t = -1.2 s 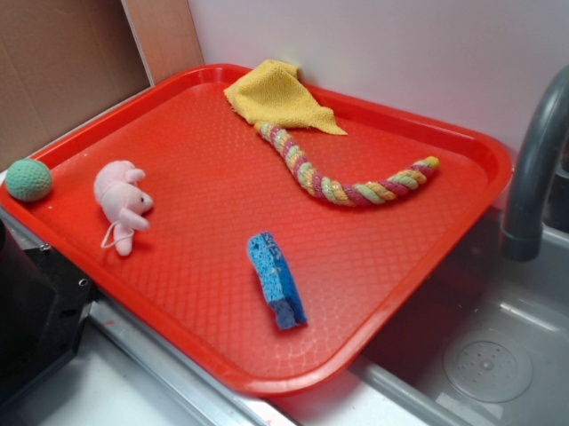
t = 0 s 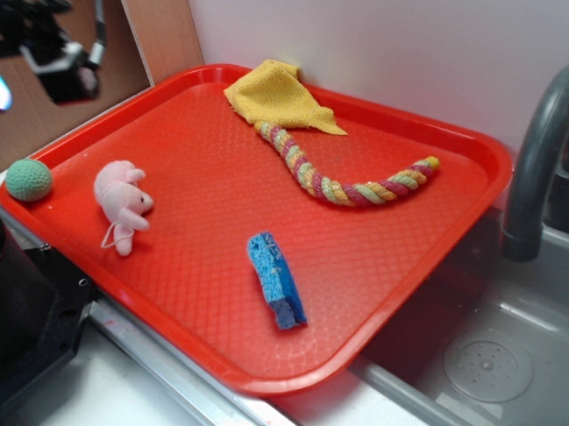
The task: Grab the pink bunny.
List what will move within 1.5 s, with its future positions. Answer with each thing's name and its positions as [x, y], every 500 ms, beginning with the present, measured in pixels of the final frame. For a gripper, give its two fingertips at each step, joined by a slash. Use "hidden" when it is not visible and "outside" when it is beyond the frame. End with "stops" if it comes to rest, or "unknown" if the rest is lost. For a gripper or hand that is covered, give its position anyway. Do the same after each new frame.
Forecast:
pink plush bunny: [123, 202] [123, 202] [108, 214] [93, 143]
robot's right gripper: [3, 113]/[78, 104] [81, 169]/[141, 164] [108, 210]/[153, 212] [115, 122]/[148, 128]

